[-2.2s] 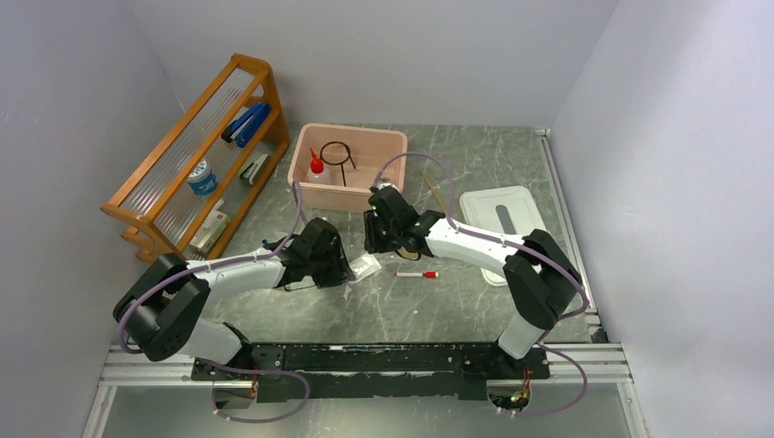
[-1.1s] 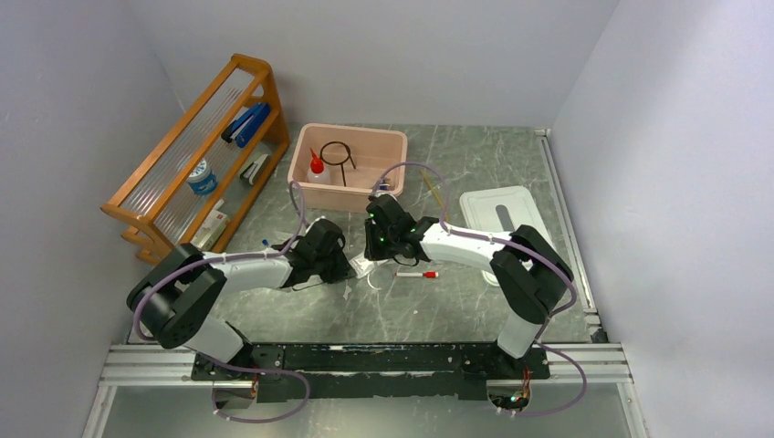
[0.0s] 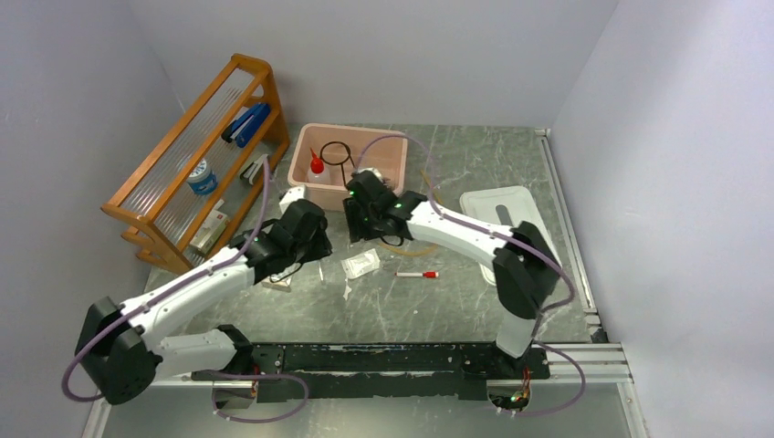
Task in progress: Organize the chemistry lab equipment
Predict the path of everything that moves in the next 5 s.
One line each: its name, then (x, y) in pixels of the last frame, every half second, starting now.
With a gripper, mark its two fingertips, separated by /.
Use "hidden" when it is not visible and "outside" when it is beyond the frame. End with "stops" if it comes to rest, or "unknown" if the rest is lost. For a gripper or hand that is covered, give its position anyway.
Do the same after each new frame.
small white plastic packet: (360, 264) (360, 264) (359, 263) (348, 213) (354, 161) (373, 174) (379, 177) stops
clear plastic funnel: (379, 276) (379, 276) (379, 276) (379, 276) (379, 276) (379, 276) (379, 276) (379, 276) (379, 276) (386, 255) (376, 199)
robot's left gripper: (315, 247)/(329, 243) (266, 220)/(283, 212) (263, 220)/(280, 213) (259, 214)/(274, 207) (288, 203)/(303, 197) (307, 199)/(324, 194) (333, 213)/(354, 217) (374, 250)/(388, 266) (383, 266)/(387, 271) (388, 249)/(388, 249) (365, 185)/(365, 185)
robot's right gripper: (351, 236)/(369, 231) (348, 273)/(366, 263) (352, 268)/(354, 267) (337, 235)/(337, 235) (365, 154)/(365, 154) (364, 169)/(368, 168) (371, 160)/(381, 159) (415, 190)/(424, 193) (419, 207)/(429, 211) (405, 209)/(413, 208) (391, 185)/(405, 181)

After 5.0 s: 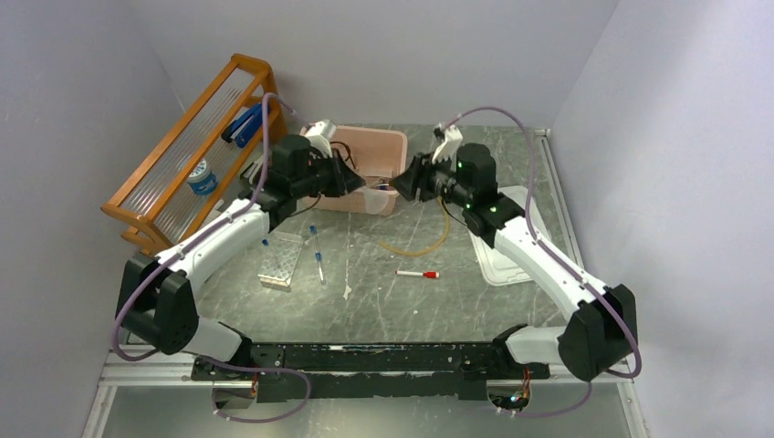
clear plastic funnel: (376, 198) (372, 181) (368, 163) (368, 160) (372, 175) (375, 175) stops
yellow rubber tubing: (426, 225) (426, 225) (426, 225) (426, 225) (426, 225) (426, 225) (426, 225) (426, 225) (426, 225) (426, 225) (430, 163)
robot's left gripper: (364, 182)/(364, 182) (353, 155)/(354, 155) (347, 151)/(354, 145) (311, 151)/(335, 143) (283, 153)/(313, 148) (281, 157)/(311, 153) (282, 153)/(313, 152) (285, 151)/(314, 150) stops
robot's right gripper: (391, 181)/(405, 177) (375, 163)/(387, 170) (367, 152)/(368, 153) (378, 157)/(378, 157) (367, 186)/(368, 186) (365, 182)/(375, 182) (411, 154)/(422, 157) (439, 220)/(447, 223) (442, 233)/(448, 235) (445, 233)/(445, 233) (445, 142)/(445, 142)

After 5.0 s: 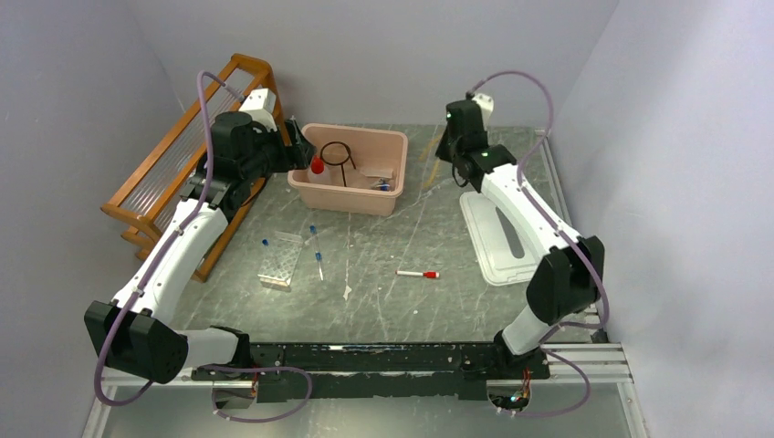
yellow rubber tubing: (432, 165) (391, 135) (348, 131) (348, 138) (347, 148) (343, 150) (339, 150) (337, 154) stops
robot's left gripper: (287, 149)/(314, 148) (289, 146)/(316, 144) (290, 148)/(316, 145) (290, 148)/(316, 146) (290, 149)/(316, 148) (288, 150)/(315, 148) (288, 151)/(314, 149) (288, 152)/(314, 150) (288, 153)/(315, 152) (288, 161)/(314, 160) (293, 206)/(313, 204)
robot's right gripper: (446, 146)/(446, 146) (409, 90)/(409, 90) (366, 104)/(366, 104) (358, 123)/(358, 123) (357, 147)/(357, 147) (354, 126)/(354, 126) (351, 137)/(351, 137) (355, 136)/(355, 136) (358, 143)/(370, 143) (368, 145)/(381, 145) (386, 178)/(402, 179)

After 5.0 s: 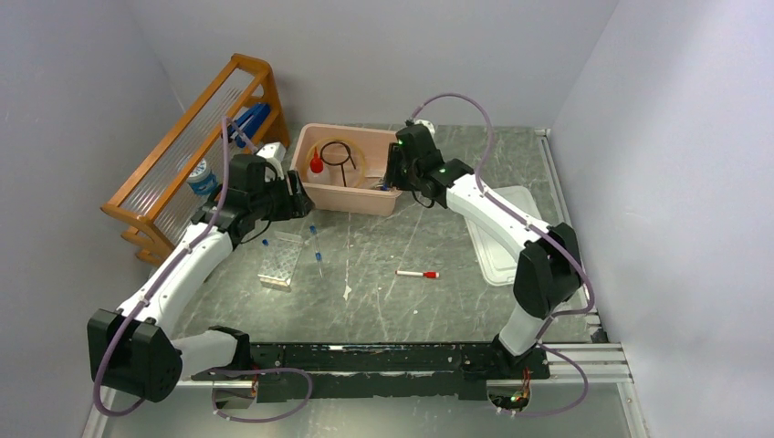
pink plastic bin: (348, 167) (348, 167) (369, 170) (380, 170) stops
small white plastic packet: (379, 177) (379, 177) (395, 176) (403, 174) (405, 173) (405, 173) hidden hidden hidden hidden (405, 173)
clear plastic funnel: (379, 173) (379, 173) (396, 172) (404, 171) (406, 171) (406, 171) hidden hidden hidden hidden (406, 171)
yellow rubber tubing: (336, 160) (336, 160) (354, 160) (363, 161) (365, 161) (365, 161) (365, 161) hidden hidden hidden (365, 161)
blue-capped test tube: (314, 237) (314, 237) (314, 237) hidden hidden hidden (318, 194) (323, 192) (325, 193) (305, 215) (285, 236)
wash bottle with red cap: (318, 169) (318, 169) (337, 173) (347, 175) (350, 175) (350, 175) (350, 175) hidden hidden hidden (350, 175)
black ring tripod: (337, 160) (337, 160) (355, 161) (364, 162) (366, 162) (366, 162) (366, 162) hidden hidden hidden (366, 162)
robot's left gripper: (293, 207)/(313, 204) (296, 207)/(314, 205) (302, 201)/(319, 199) (309, 232)/(324, 230) (312, 245)/(320, 244) (317, 238)/(317, 238) (320, 200)/(320, 200) (330, 195)/(331, 195) (321, 191)/(337, 196) (243, 129)/(273, 125) (251, 131)/(282, 127)
robot's right gripper: (386, 178)/(403, 180) (400, 179)/(414, 181) (433, 174)/(443, 176) (426, 150)/(441, 154) (423, 139)/(436, 142) (406, 147)/(419, 149) (345, 176)/(361, 177) (326, 181)/(337, 182) (330, 181)/(333, 181) (306, 200)/(309, 197) (275, 236)/(277, 232)

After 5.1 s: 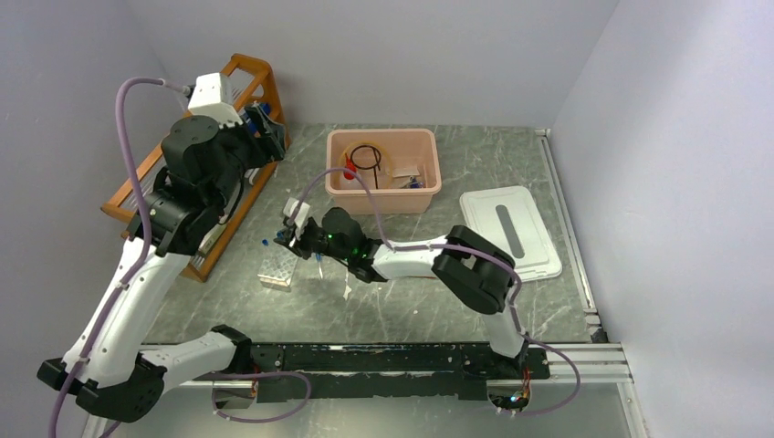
robot's left gripper: (253, 131)/(283, 126) (256, 114)/(286, 111) (253, 116)/(284, 112) (253, 118)/(283, 115) (254, 121)/(284, 118) (254, 125)/(284, 122) (249, 132)/(280, 129) (246, 154)/(277, 149) (236, 156)/(268, 149) (249, 171)/(285, 164) (306, 189)/(332, 188)
robot's right gripper: (274, 238)/(276, 234) (264, 240)/(265, 236) (265, 245)/(266, 241) (268, 249)/(269, 245) (269, 255)/(274, 244) (266, 250)/(274, 234) (282, 245)/(294, 233) (312, 255)/(321, 251) (320, 259)/(324, 257) (328, 248)/(330, 247) (332, 173)/(335, 172)

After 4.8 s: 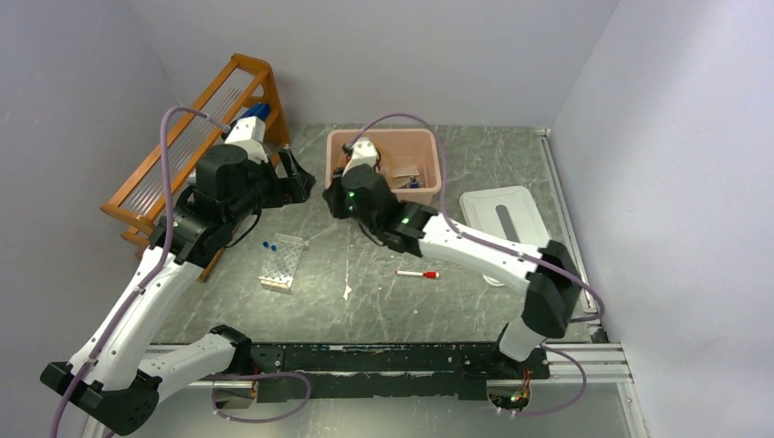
blue-capped test tube: hidden (330, 182) (329, 182) (327, 184) (326, 185) (304, 214) (285, 242) (279, 251) stops
robot's left gripper: (281, 181)/(314, 178) (330, 197)/(343, 195) (335, 192)/(336, 192) (330, 194)/(331, 194) (320, 192)/(334, 200) (222, 165)/(253, 161) (210, 152)/(242, 143) (221, 153)/(253, 146) stops
robot's right gripper: (327, 193)/(330, 192) (329, 167)/(331, 167) (324, 169)/(331, 169) (324, 167)/(332, 166) (325, 173)/(327, 173) (310, 193)/(312, 192) (281, 244)/(282, 242) (273, 249)/(274, 247) stops

